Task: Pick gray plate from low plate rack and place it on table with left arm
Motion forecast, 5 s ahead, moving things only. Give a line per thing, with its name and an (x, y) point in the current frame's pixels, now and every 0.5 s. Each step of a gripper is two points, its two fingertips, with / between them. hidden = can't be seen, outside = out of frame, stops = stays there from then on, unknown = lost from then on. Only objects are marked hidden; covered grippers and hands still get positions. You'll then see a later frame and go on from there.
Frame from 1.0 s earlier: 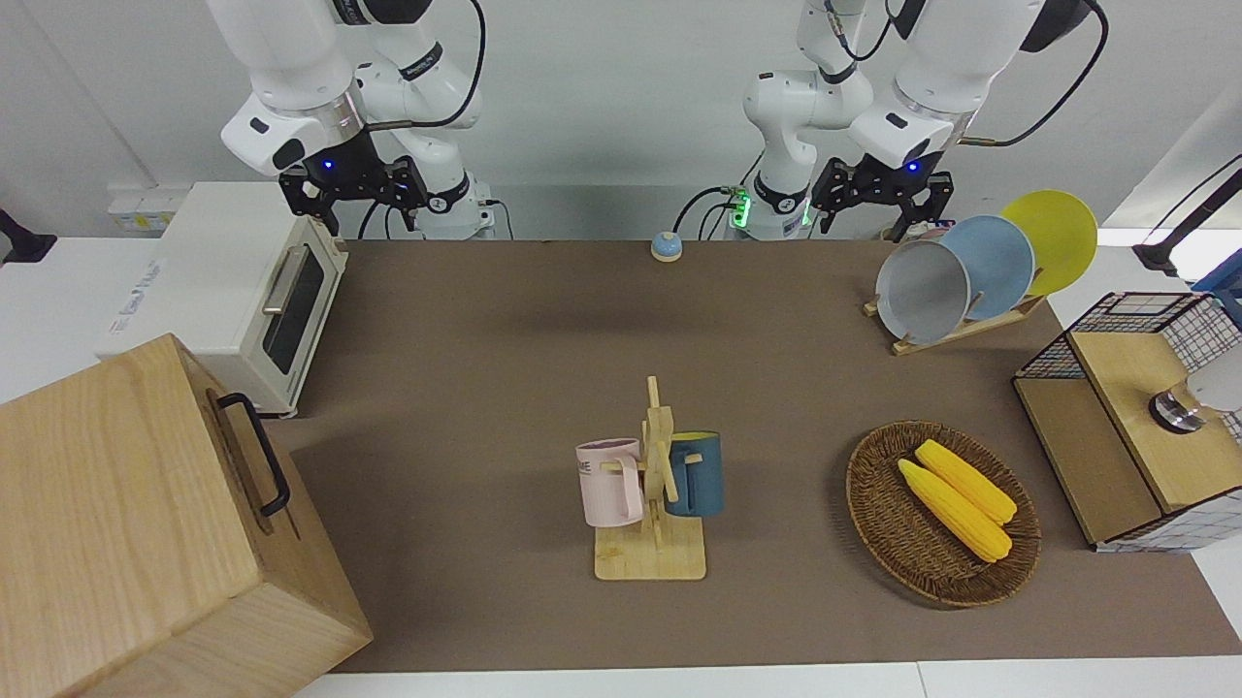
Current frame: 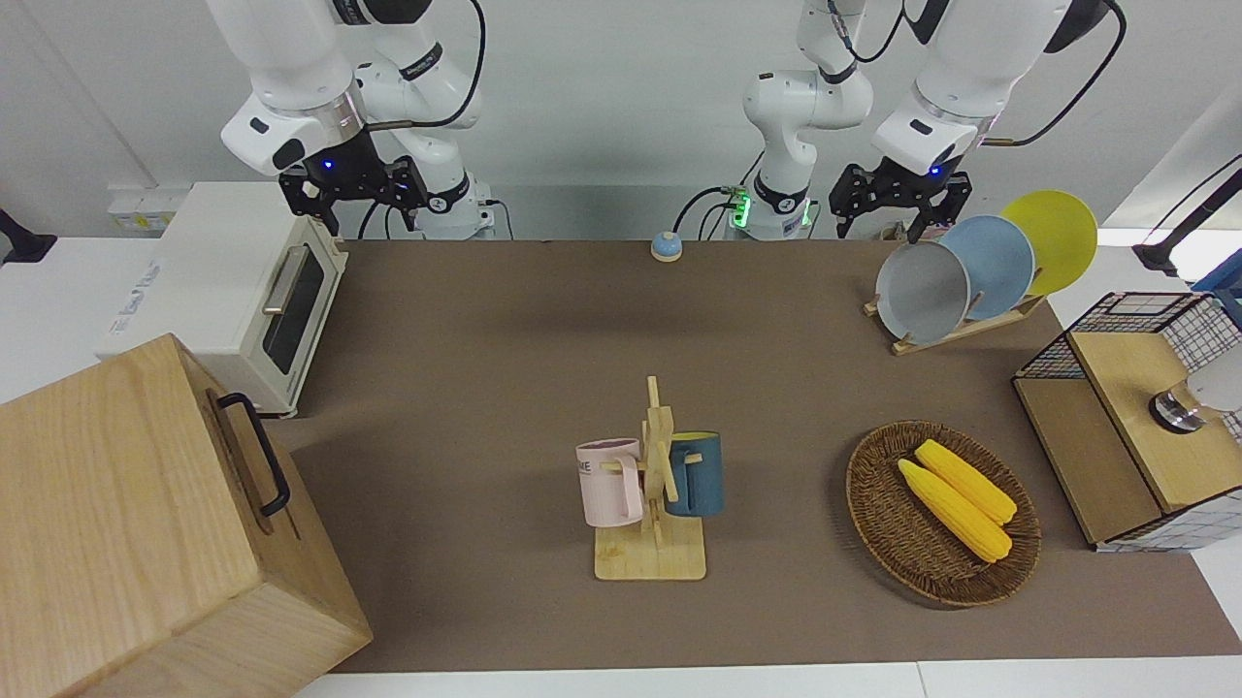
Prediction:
gray plate: (922, 291) (922, 291) (922, 291) (922, 291) (922, 291) (922, 291) (923, 291) (925, 291) (929, 287) (942, 263) (901, 267)
right gripper: (840, 237)/(912, 242) (874, 235)/(941, 237) (908, 233)/(969, 232) (940, 232)/(996, 228) (948, 249)/(1002, 245) (941, 270)/(991, 262) (946, 274)/(980, 268) (951, 278)/(970, 274) (959, 277)/(964, 275) (976, 251)/(982, 252) (936, 256)/(942, 259)

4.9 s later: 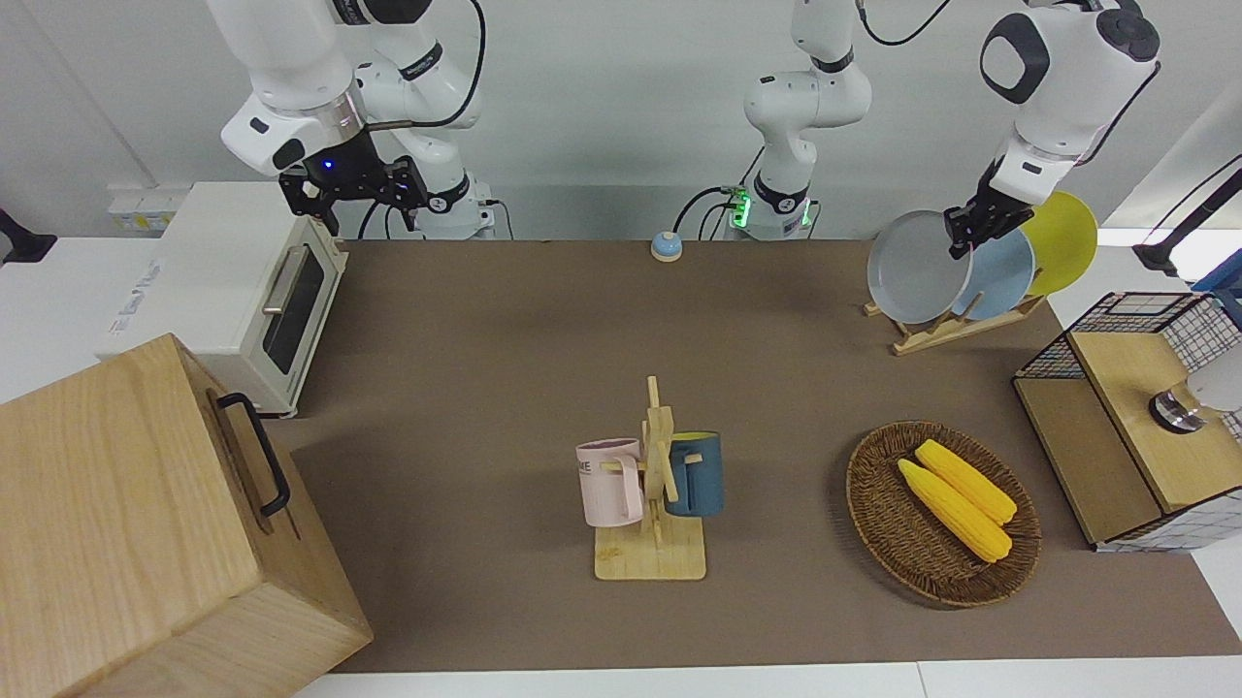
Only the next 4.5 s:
gray plate: (918, 268) (856, 266) (826, 271) (797, 300) (783, 315) (776, 328) (772, 339) stops
right gripper: (953, 256)/(959, 258) (891, 258)/(897, 262) (861, 267)/(865, 272) (829, 302)/(833, 307) (814, 317)/(818, 323) (804, 327)/(812, 334) (817, 324)/(848, 341) (843, 319)/(882, 334) (888, 280)/(945, 291) (912, 260)/(978, 268)

